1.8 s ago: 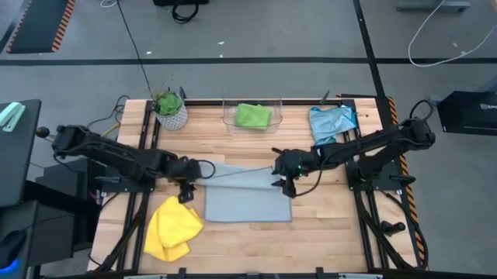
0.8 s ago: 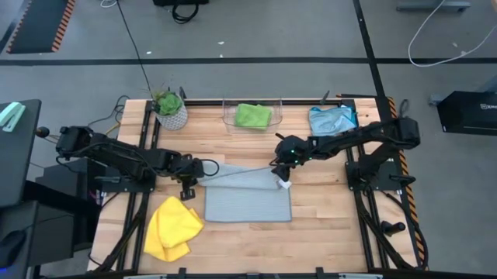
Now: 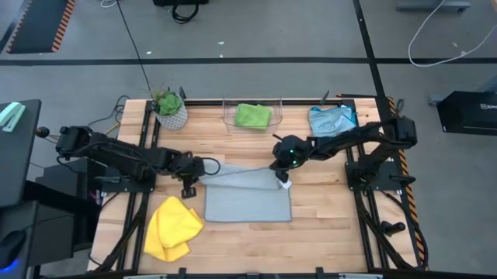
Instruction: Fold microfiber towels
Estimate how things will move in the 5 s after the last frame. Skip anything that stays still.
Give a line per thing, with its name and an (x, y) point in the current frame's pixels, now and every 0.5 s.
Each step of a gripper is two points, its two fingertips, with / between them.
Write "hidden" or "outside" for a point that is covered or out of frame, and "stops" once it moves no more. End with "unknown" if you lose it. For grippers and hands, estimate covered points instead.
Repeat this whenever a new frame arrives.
light gray microfiber towel: (246, 193) (247, 184) (249, 178) (251, 173) (251, 173) (251, 175) (251, 182) stops
robot's left gripper: (198, 179)/(198, 179) (205, 151)/(205, 152) (208, 136)/(208, 137) (213, 139)/(213, 139) (215, 138)/(215, 138) (213, 144)/(213, 145) (215, 157)/(215, 158) stops
robot's right gripper: (270, 168)/(270, 167) (278, 145)/(279, 145) (289, 128)/(289, 128) (288, 130)/(288, 130) (290, 135)/(290, 135) (277, 145)/(277, 145) (274, 181)/(275, 177) (281, 167)/(285, 159) (282, 167)/(287, 162) (283, 170)/(287, 166) (279, 168)/(283, 165)

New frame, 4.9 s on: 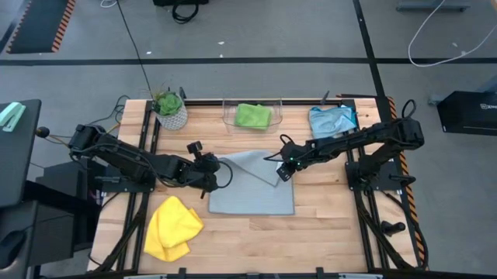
robot's right gripper: (282, 169)/(286, 166) (277, 165)/(278, 163) (279, 189)/(279, 187) (278, 201)/(278, 188) (272, 196)/(271, 188) (273, 192)/(272, 189) (271, 185)/(271, 183) (274, 192)/(274, 186) (273, 187)/(272, 185) (271, 179)/(271, 178) (281, 174)/(281, 172)

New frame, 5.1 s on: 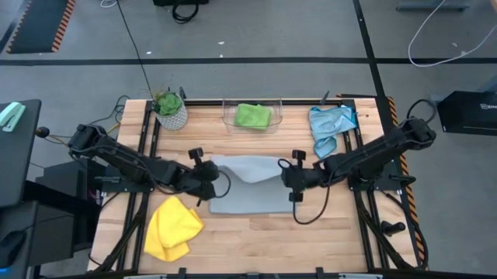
light gray microfiber towel: (252, 184) (252, 189) (252, 189) (252, 190) (252, 190) (253, 189) (256, 188) (260, 187) (264, 186) (267, 187) (268, 189)
robot's left gripper: (217, 167)/(217, 168) (214, 189)/(214, 189) (212, 204)/(212, 205) (212, 201)/(212, 213) (226, 193)/(226, 199) (219, 174)/(219, 175) (222, 186)/(222, 187) (222, 181)/(222, 181) (222, 188)/(222, 188) (230, 203)/(230, 204) (231, 212)/(228, 222)
robot's right gripper: (282, 176)/(282, 175) (287, 188)/(287, 187) (290, 194)/(291, 193) (288, 202)/(289, 192) (293, 199)/(295, 191) (282, 172)/(282, 172) (285, 150)/(285, 150) (273, 163)/(273, 163) (274, 155)/(274, 155) (261, 167)/(261, 166) (271, 198)/(271, 198)

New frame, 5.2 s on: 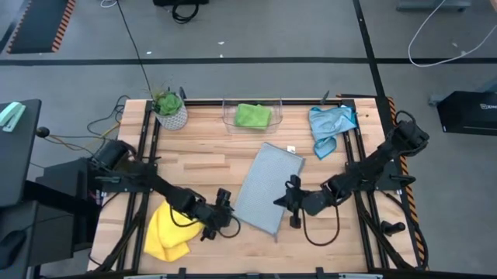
light gray microfiber towel: (268, 189) (269, 190) (270, 191) (271, 193) (271, 194) (270, 193) (270, 197) (269, 200) (269, 197) stops
robot's left gripper: (234, 209)/(229, 221) (232, 214)/(232, 215) (246, 221)/(246, 221) (250, 223)/(250, 224) (251, 222)/(251, 222) (250, 221)/(250, 221) (247, 237)/(247, 237) (246, 192)/(246, 192) (246, 179)/(246, 179) (242, 170)/(246, 179) (247, 198)/(247, 205)
robot's right gripper: (274, 203)/(274, 202) (278, 212)/(278, 210) (275, 225)/(275, 215) (268, 242)/(270, 228) (265, 236)/(270, 225) (278, 232)/(280, 230) (290, 240)/(290, 239) (286, 198)/(286, 197) (283, 184)/(284, 183) (282, 183)/(284, 176) (278, 185)/(279, 184)

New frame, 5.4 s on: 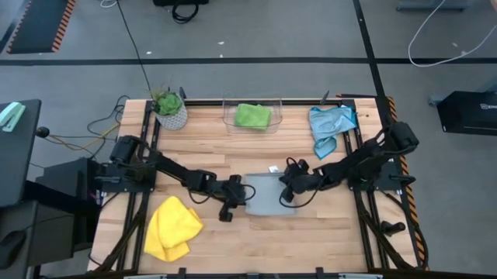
light gray microfiber towel: (269, 194) (271, 182) (269, 186) (269, 196) (267, 214) (267, 214) (266, 204) (256, 194) (249, 192) (250, 191) (252, 189)
robot's left gripper: (245, 205)/(245, 205) (243, 188)/(243, 188) (246, 181)/(246, 182) (245, 203)/(244, 204) (246, 213)/(245, 214) (260, 196)/(260, 196) (258, 179)/(258, 179) (236, 178)/(236, 179) (230, 206)/(227, 215) (237, 211)/(234, 221) (244, 212)/(244, 212)
robot's right gripper: (280, 178)/(281, 178) (277, 166)/(277, 166) (267, 173)/(268, 171) (280, 187)/(280, 187) (274, 175)/(275, 174) (280, 200)/(280, 200) (283, 199)/(283, 199) (287, 198)/(287, 197) (280, 203)/(281, 200) (280, 207)/(281, 202) (278, 213)/(278, 208)

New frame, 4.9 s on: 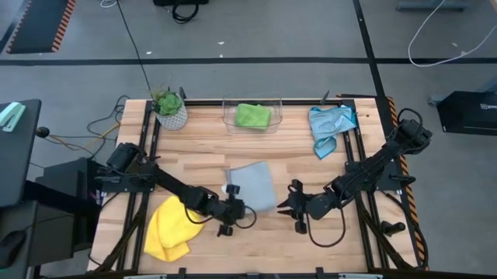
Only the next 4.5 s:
light gray microfiber towel: (252, 188) (252, 192) (252, 194) (252, 198) (251, 198) (249, 190) (248, 187) (247, 184) (247, 181) (250, 179)
robot's left gripper: (243, 211)/(243, 212) (248, 215)/(248, 215) (248, 215)/(248, 216) (245, 219)/(245, 219) (236, 202)/(236, 203) (232, 186)/(233, 187) (227, 181)/(232, 187) (222, 169)/(226, 175) (228, 173)/(228, 174) (235, 178)/(235, 179)
robot's right gripper: (278, 212)/(277, 207) (282, 220)/(279, 205) (279, 210)/(278, 204) (279, 211)/(279, 210) (272, 199)/(272, 198) (267, 185)/(267, 184) (265, 175)/(265, 173) (263, 174)/(263, 173) (262, 166)/(262, 165) (261, 161)/(262, 156)

